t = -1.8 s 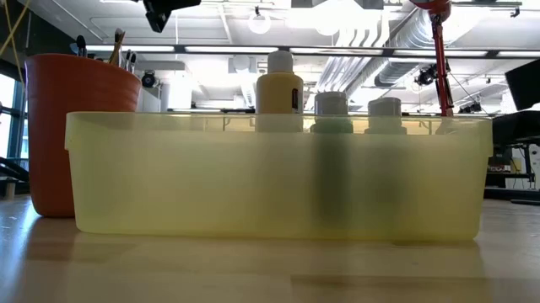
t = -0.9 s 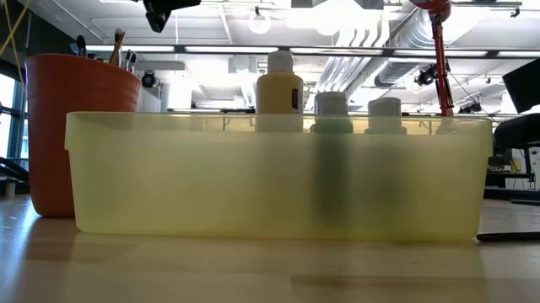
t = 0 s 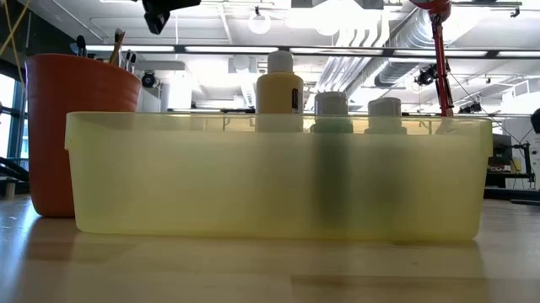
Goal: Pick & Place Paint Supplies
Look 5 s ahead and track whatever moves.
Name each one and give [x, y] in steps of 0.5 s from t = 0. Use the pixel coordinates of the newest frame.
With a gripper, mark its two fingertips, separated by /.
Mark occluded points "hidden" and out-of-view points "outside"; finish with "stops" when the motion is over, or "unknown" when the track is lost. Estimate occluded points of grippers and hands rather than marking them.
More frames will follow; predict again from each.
thin paintbrush: hidden hidden [438, 15] [361, 14] [329, 13] [308, 12] [291, 12] [292, 11] [293, 10] [295, 8] [296, 4]
robot's left gripper: outside [199, 3]/outside outside [254, 5]/outside [274, 12]/outside [271, 12]/outside outside outside outside outside outside
robot's right gripper: outside outside [457, 33]/[456, 33] [393, 44]/[393, 44] [366, 34]/[366, 34] [341, 50]/[341, 50] [329, 38]/[329, 38] [329, 35]/[329, 35] [328, 37]/[328, 37] [329, 36]/[329, 36] [338, 1]/outside

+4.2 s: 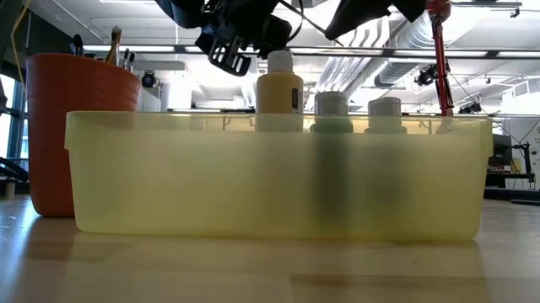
robot's right gripper: [329, 37]/[329, 37] [330, 28]/[330, 27] outside outside outside outside outside outside outside outside outside

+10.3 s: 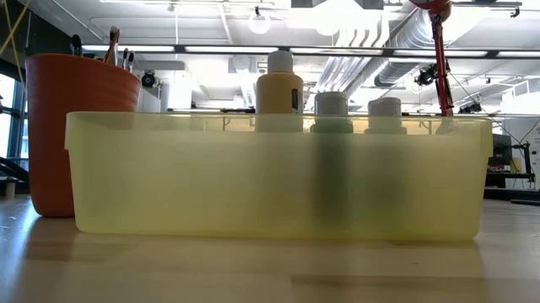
thin paintbrush: hidden hidden hidden [123, 94] [118, 122] [115, 115] [109, 111] stops
robot's left gripper: outside outside [162, 10]/[161, 10] [167, 54]/[166, 53] [177, 68]/[172, 60] [192, 15]/outside outside outside outside [183, 14]/[188, 1] [179, 37]/[179, 36]

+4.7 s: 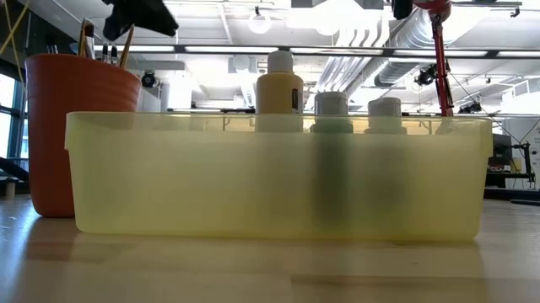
robot's left gripper: [176, 33]/[178, 28] [189, 37]/[189, 35] [169, 83]/[167, 80] [151, 104]/[148, 103] [159, 123]/[154, 120] [164, 138]/[159, 137] [159, 139]/[155, 136] [160, 127]/[157, 123] [163, 122]/[158, 119] [164, 133]/[158, 131] [164, 142]/[157, 141]

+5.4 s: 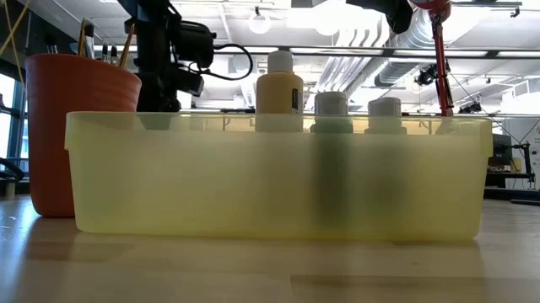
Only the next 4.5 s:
teal paint bottle: hidden hidden hidden hidden hidden hidden hidden [200, 97] [216, 50] [205, 74]
robot's left gripper: [164, 142]/[158, 140] [161, 146]/[155, 144] [165, 146]/[159, 144] [165, 146]/[160, 144] [164, 145]/[161, 144] [163, 146]/[161, 144] [165, 135]/[164, 133] [203, 70]/[203, 67] [209, 31]/[209, 23] [206, 42]/[207, 30]
robot's right gripper: outside outside outside outside outside outside outside outside/[348, 1] outside outside

